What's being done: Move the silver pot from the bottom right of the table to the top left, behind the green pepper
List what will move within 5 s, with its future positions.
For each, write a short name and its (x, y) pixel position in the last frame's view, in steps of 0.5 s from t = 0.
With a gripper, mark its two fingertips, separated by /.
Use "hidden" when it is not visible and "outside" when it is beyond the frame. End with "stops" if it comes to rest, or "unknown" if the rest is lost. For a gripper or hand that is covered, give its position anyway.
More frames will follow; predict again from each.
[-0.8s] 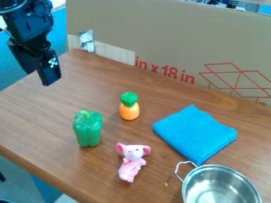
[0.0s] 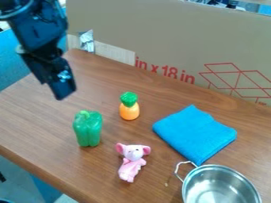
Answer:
silver pot: (222, 196) (222, 196) (222, 196) (222, 196) (222, 196) (222, 196) (222, 196) (221, 189) (219, 179) (175, 89) (123, 62)
black robot gripper: (66, 95)/(46, 81) (137, 141)/(118, 118) (190, 184)/(171, 150) (196, 166)/(180, 138) (207, 164)/(194, 138) (218, 180)/(206, 152) (217, 184)/(210, 165) (212, 170)/(209, 162) (208, 153)/(206, 147) (158, 74)/(154, 69) (105, 55)/(101, 52)

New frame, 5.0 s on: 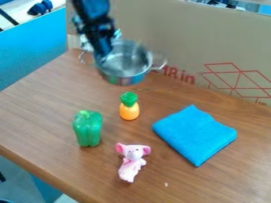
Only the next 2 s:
silver pot: (123, 62) (87, 57) (70, 62) (67, 68) (68, 70)
black robot gripper: (105, 55)/(101, 52) (70, 53)/(67, 51) (54, 59)/(51, 57) (51, 64)/(47, 62) (50, 50)/(37, 49)

